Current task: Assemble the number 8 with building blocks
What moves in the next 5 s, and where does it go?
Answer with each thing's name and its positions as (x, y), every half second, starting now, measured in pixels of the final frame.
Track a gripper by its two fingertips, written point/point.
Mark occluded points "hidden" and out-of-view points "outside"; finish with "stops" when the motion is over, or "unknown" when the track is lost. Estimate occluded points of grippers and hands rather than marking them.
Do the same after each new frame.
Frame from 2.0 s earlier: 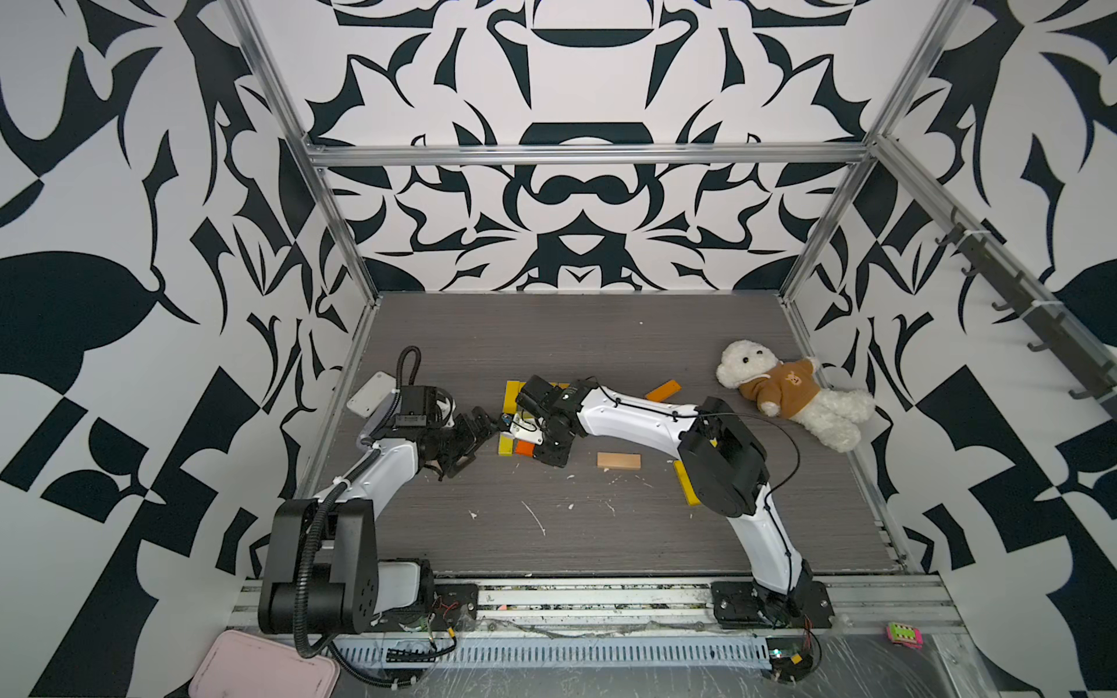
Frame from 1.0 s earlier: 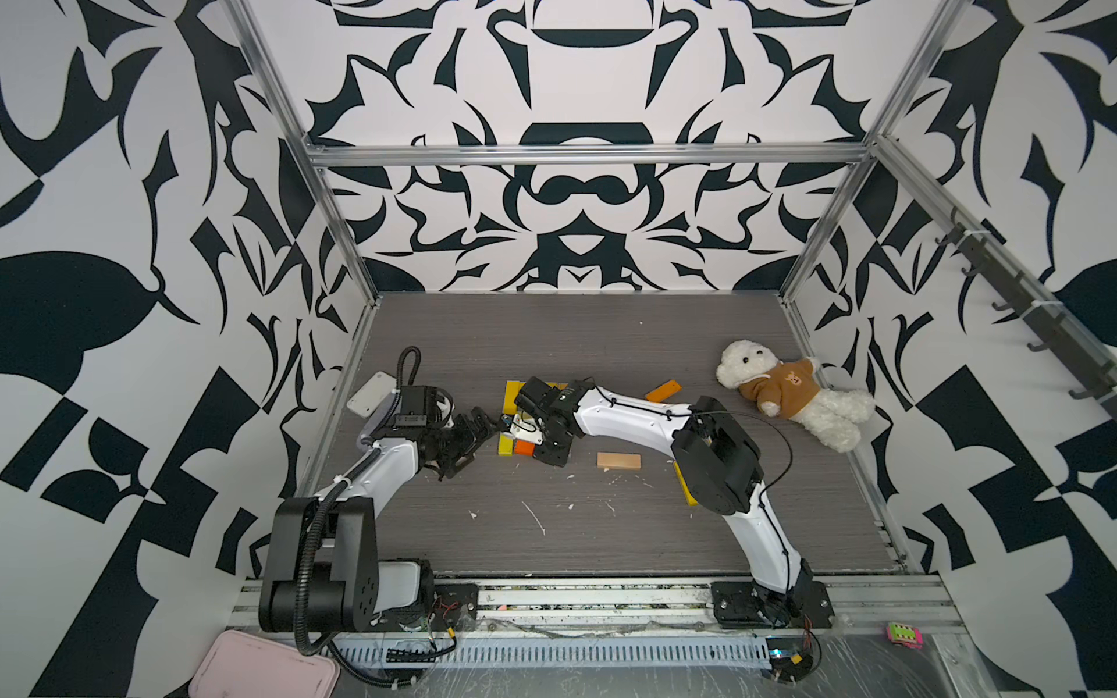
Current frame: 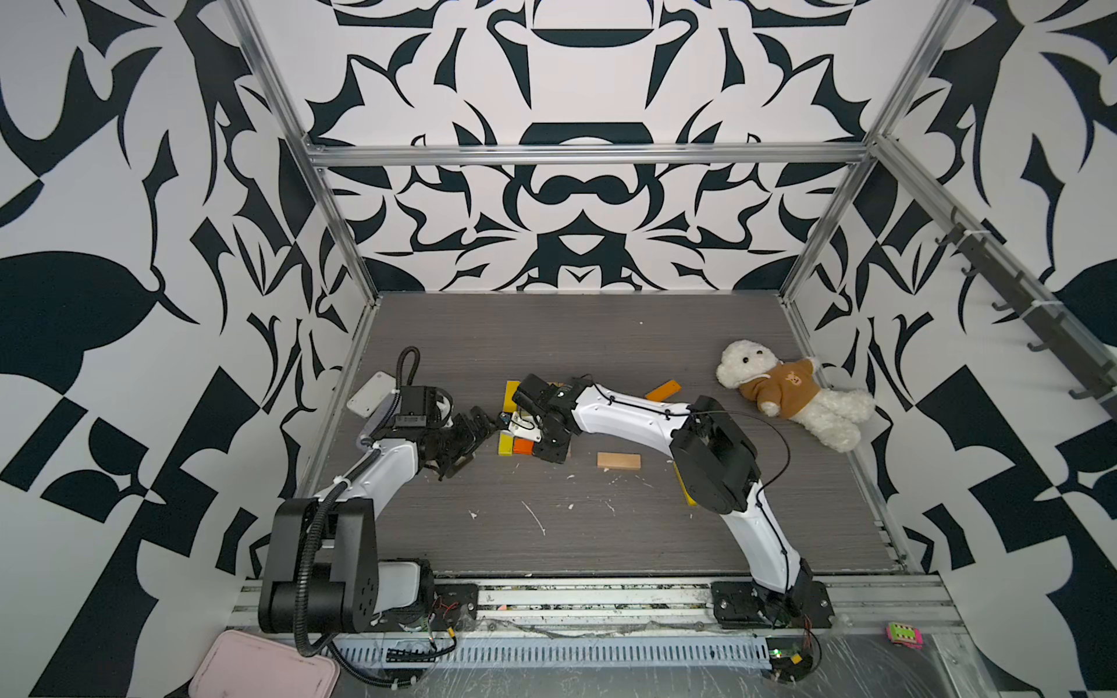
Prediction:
robot's right gripper: (540, 454)/(544, 439) (540, 453)/(543, 440) (540, 453)/(543, 440) (536, 459)/(542, 437) (505, 427)/(512, 418) (517, 422)/(519, 421) (518, 426)/(518, 426) (517, 428)/(517, 428) (514, 431)/(514, 431) (520, 427)/(520, 427) (528, 432)/(528, 432)

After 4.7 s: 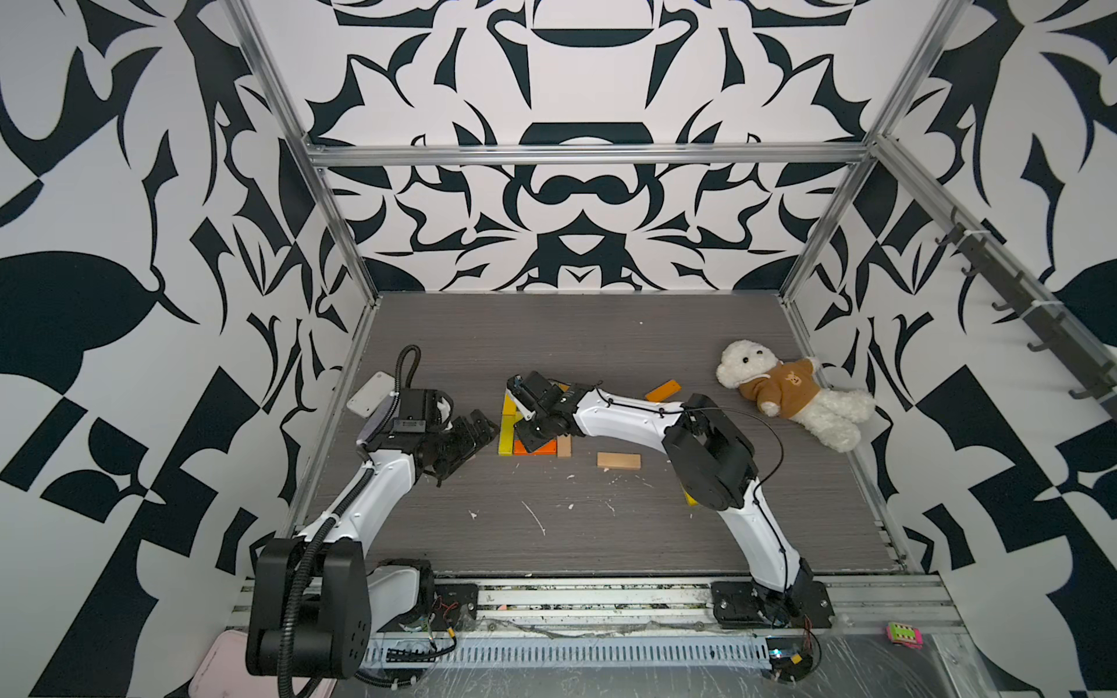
robot's left gripper: (466, 456)/(498, 430) (466, 456)/(498, 430) (471, 454)/(502, 428) (482, 441)/(511, 417) (493, 444)/(522, 422) (495, 443)/(525, 421) (499, 443)/(528, 421) (499, 442)/(528, 421) (498, 443)/(528, 421) (488, 426)/(521, 408) (486, 408)/(520, 399)
robot's right gripper: (524, 430)/(524, 430) (528, 432)/(529, 432) (529, 427)/(529, 427) (557, 420)/(557, 420) (581, 430)/(581, 430) (574, 437)/(574, 437) (571, 439)/(571, 439) (570, 439)/(570, 439) (569, 441)/(570, 441) (576, 437)/(585, 432) (596, 477)/(627, 449)

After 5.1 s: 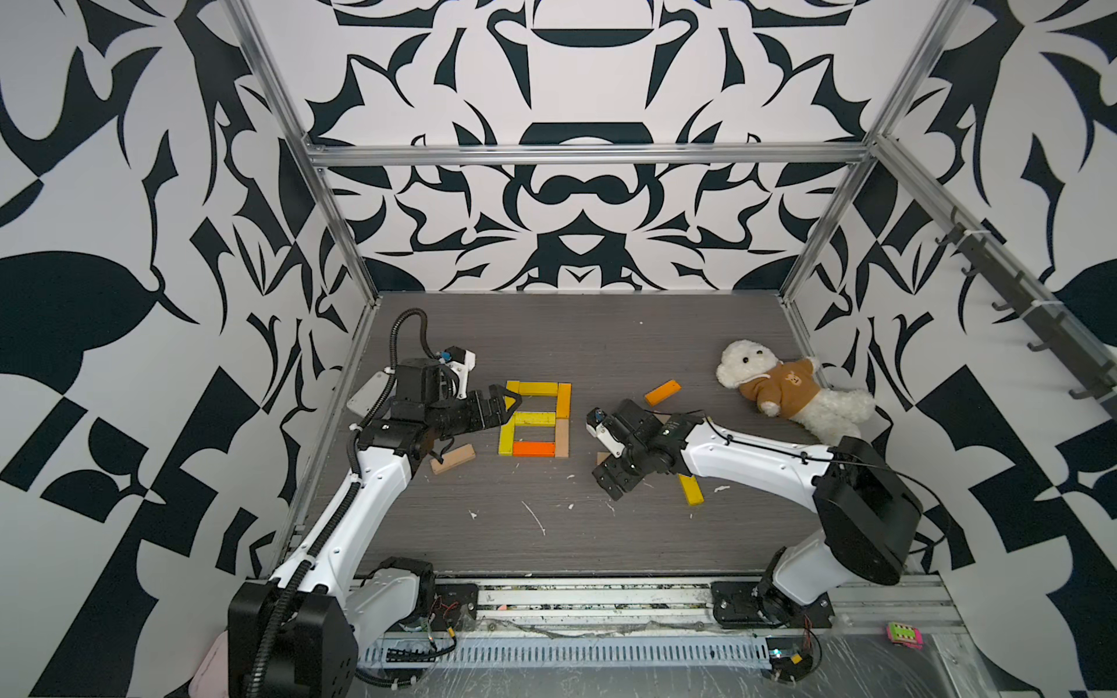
tan wooden block: (618, 461) (618, 461) (613, 450) (604, 425) (599, 410) stops
tan wooden block: (452, 459) (452, 459) (452, 459) (452, 459) (452, 459) (452, 459) hidden hidden hidden (462, 456) (483, 444)
robot's left gripper: (486, 408)/(521, 399) (490, 411)/(522, 402) (490, 413)/(523, 403) (492, 418)/(524, 406) (488, 422)/(520, 408) (473, 439)/(508, 417) (447, 475)/(483, 442) (449, 482)/(480, 449) (441, 464)/(467, 438) (450, 451)/(464, 438) (460, 447)/(473, 439)
robot's right gripper: (600, 479)/(631, 451) (607, 477)/(637, 452) (608, 460)/(620, 452) (592, 422)/(603, 420) (591, 406)/(603, 407) (585, 402)/(605, 404) (574, 408)/(600, 405) (585, 424)/(612, 417) (590, 430)/(616, 422) (600, 433)/(627, 425) (612, 434)/(638, 427)

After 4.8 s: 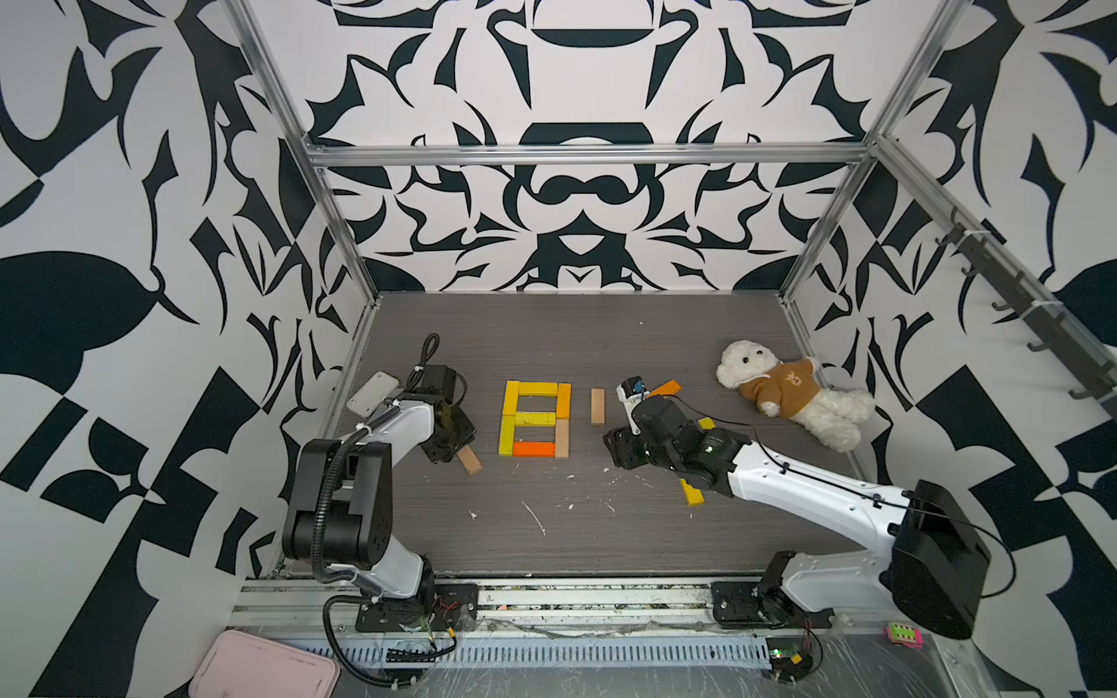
tan wooden block: (466, 455) (508, 428) (588, 428) (625, 454) (625, 455) (625, 454) (625, 454) (625, 447) (625, 423) (622, 411) (621, 409)
robot's left gripper: (454, 450)/(467, 440) (497, 414)/(511, 408) (595, 412)/(609, 410) (616, 439)/(632, 437) (608, 438)/(636, 434) (556, 396)/(598, 389) (529, 406)/(573, 406) (526, 418)/(569, 419) stops
robot's right gripper: (605, 436)/(632, 429) (631, 428)/(657, 423) (667, 437)/(692, 436) (674, 449)/(697, 448) (667, 459)/(688, 457) (644, 470)/(665, 465) (620, 458)/(641, 453) (619, 450)/(631, 447) (619, 421)/(630, 418) (614, 415)/(629, 409) (630, 429)/(647, 425)

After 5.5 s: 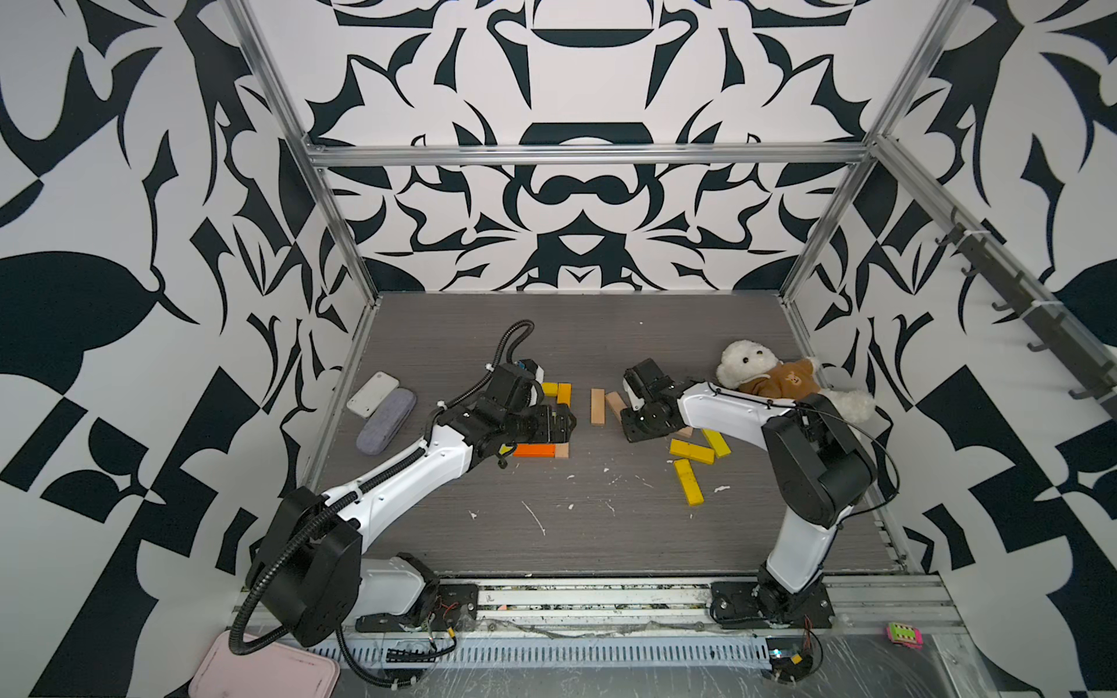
robot's right gripper: (624, 429)/(640, 426) (622, 422)/(638, 421) (629, 409)/(642, 408) (632, 407)/(648, 404) (635, 405)/(648, 402) (633, 403)/(645, 398) (630, 400)/(642, 394) (627, 381)/(644, 376) (662, 373)/(688, 378) (656, 385)/(682, 393) (653, 379)/(674, 385)

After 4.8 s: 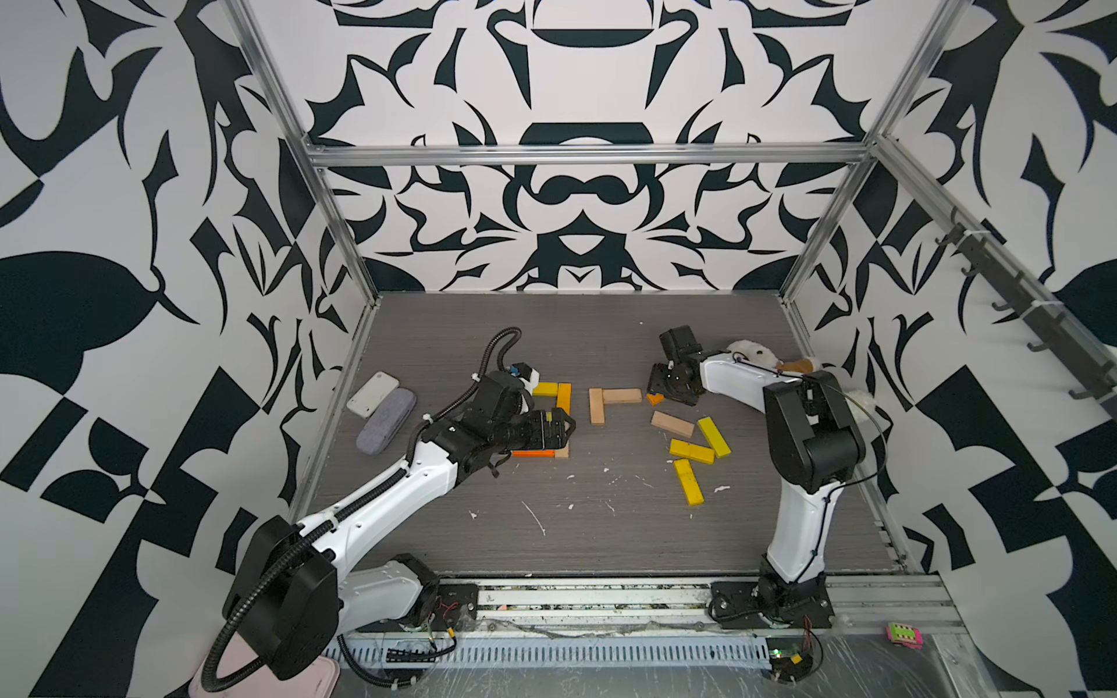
light orange block: (663, 393) (665, 389) (654, 387) (630, 441) (627, 452) (630, 447) (633, 445) (632, 442) (629, 438) (627, 431) (627, 428)
robot's right gripper: (652, 382)/(677, 389) (659, 377)/(669, 379) (644, 374)/(655, 374) (613, 436)/(622, 430) (614, 446)/(624, 440) (623, 455)/(644, 445) (640, 455)/(660, 450) (637, 450)/(657, 445) (628, 447)/(651, 439) (631, 437)/(651, 432) (629, 432)/(648, 426)

